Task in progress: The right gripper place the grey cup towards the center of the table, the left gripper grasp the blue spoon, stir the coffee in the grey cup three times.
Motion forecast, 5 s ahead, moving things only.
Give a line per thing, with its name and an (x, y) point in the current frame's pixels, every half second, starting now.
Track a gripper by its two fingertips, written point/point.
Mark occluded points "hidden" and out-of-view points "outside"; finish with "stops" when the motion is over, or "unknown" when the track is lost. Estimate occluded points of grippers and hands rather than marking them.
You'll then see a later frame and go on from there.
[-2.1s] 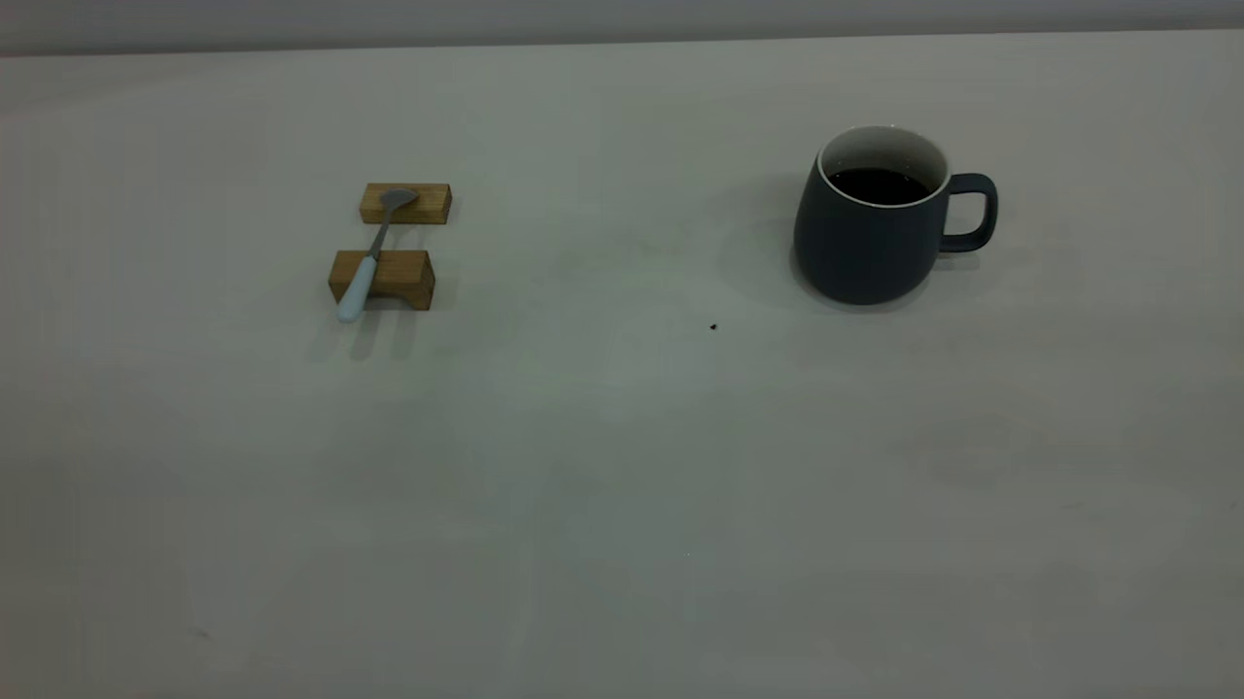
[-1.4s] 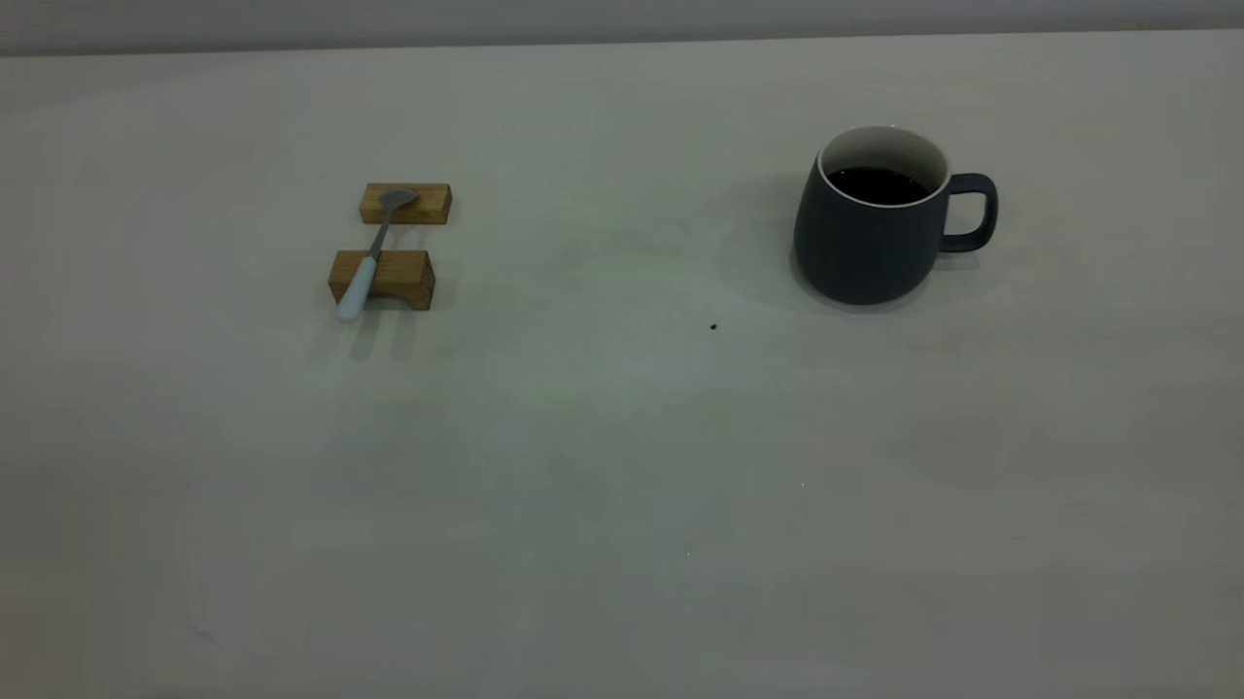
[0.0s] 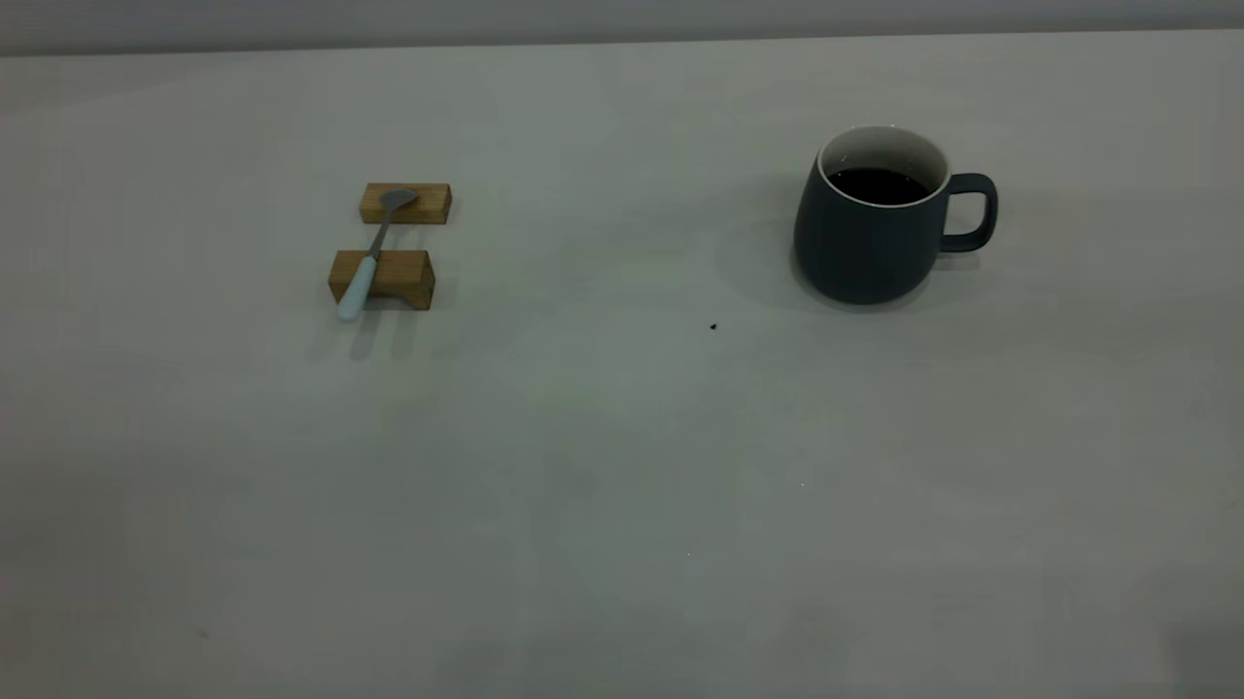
grey cup with coffee: (877, 216) (877, 216) (877, 216) (877, 216) (870, 214) (777, 215) (679, 219) (653, 217) stops
robot's right gripper: outside outside (1061, 110)/(1062, 36) (1003, 169)/(997, 105) (963, 237)/(957, 177) (847, 274)/(842, 216) (737, 262)/(732, 205) (764, 229)/(764, 177) (785, 42)/(811, 41) outside outside

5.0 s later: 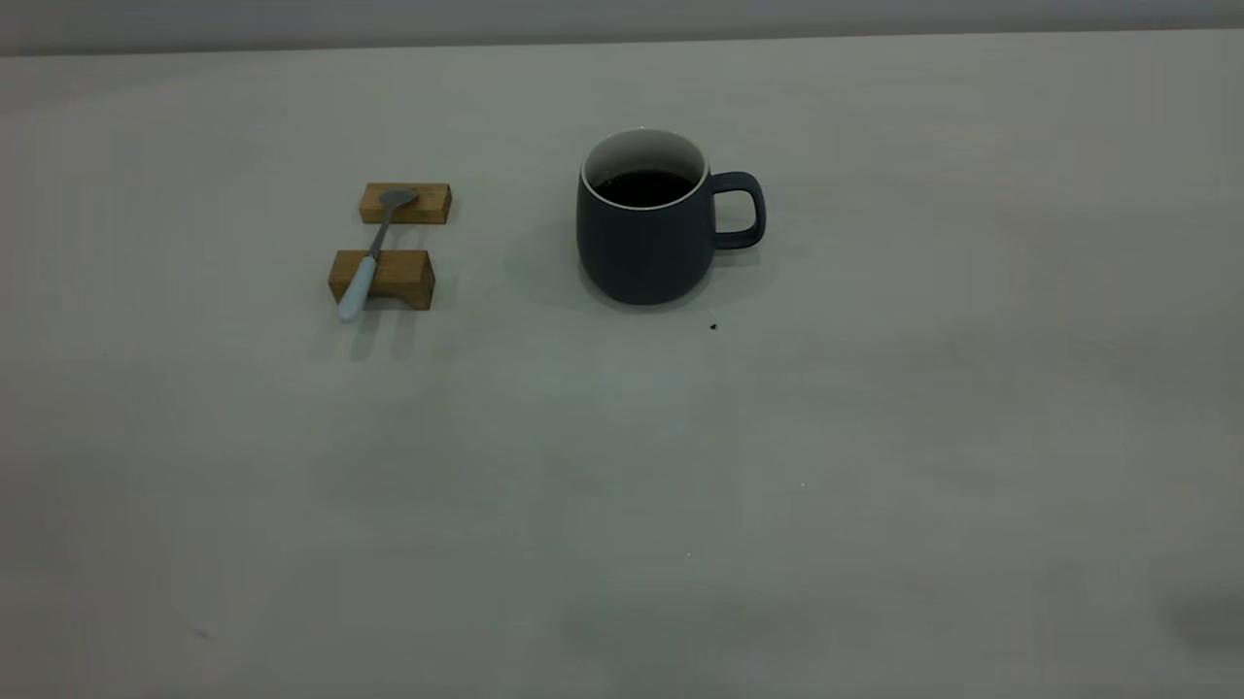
robot's left gripper: outside outside outside outside outside outside outside (226, 245)/(317, 242) (295, 295)/(377, 295) (332, 323)/(409, 321) (363, 322)/(381, 321)

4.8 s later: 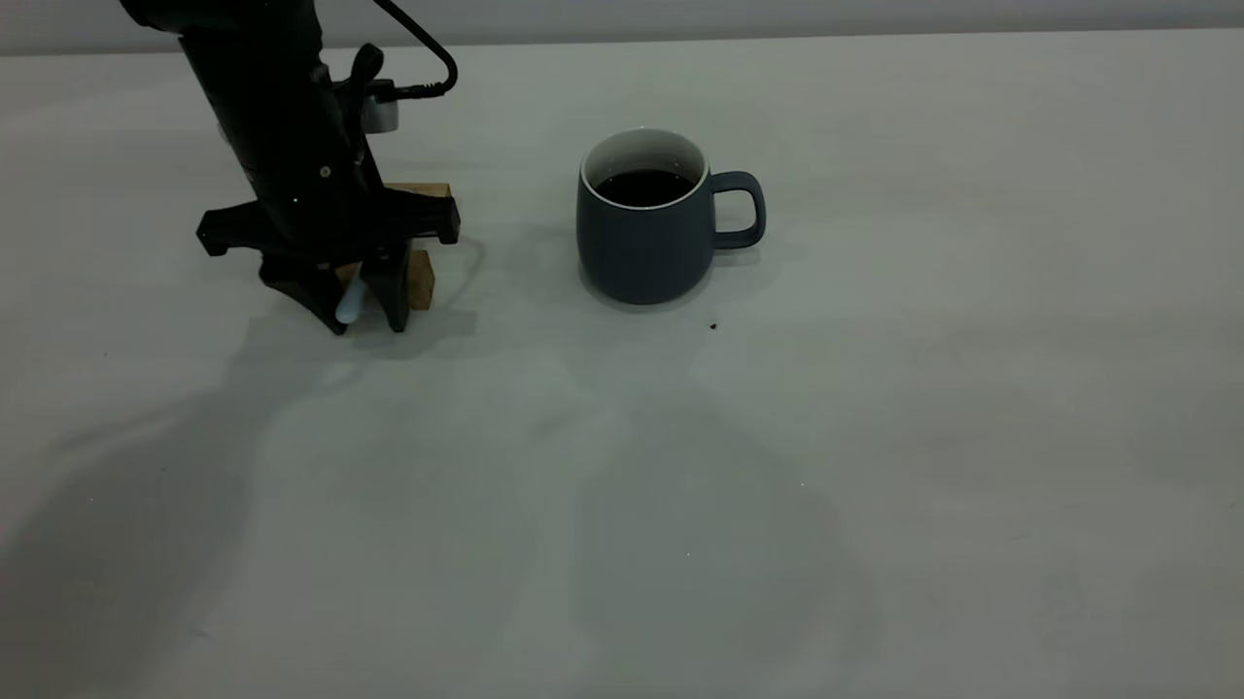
blue-handled spoon: (373, 256) hidden hidden hidden (640, 20) (668, 103) (663, 116) (683, 141) (664, 159) (663, 153) (681, 144)
robot's left gripper: (343, 323)/(401, 320) (361, 249)/(381, 247) (520, 73)/(538, 56) outside outside (740, 59)/(735, 48) (695, 75)/(689, 66) (769, 81)/(763, 71) (705, 129)/(703, 121) (730, 96)/(724, 87) (736, 126)/(734, 116)

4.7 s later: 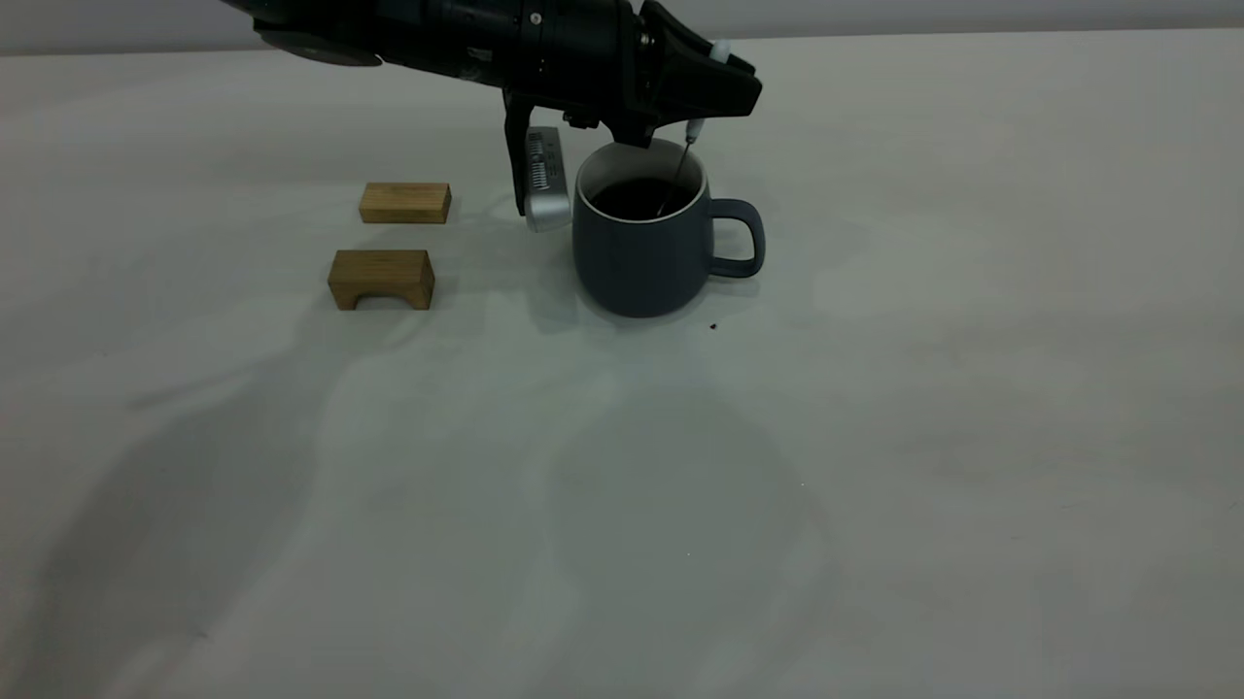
blue-handled spoon: (688, 144) (675, 145) (663, 146) (657, 167) (653, 177) (680, 192) stops
robot's left gripper: (754, 97)/(750, 86) (683, 126)/(681, 119) (724, 103)/(720, 92) (724, 137)/(722, 125) (723, 146)/(722, 134) (724, 180)/(727, 140) (725, 35)/outside outside outside outside outside

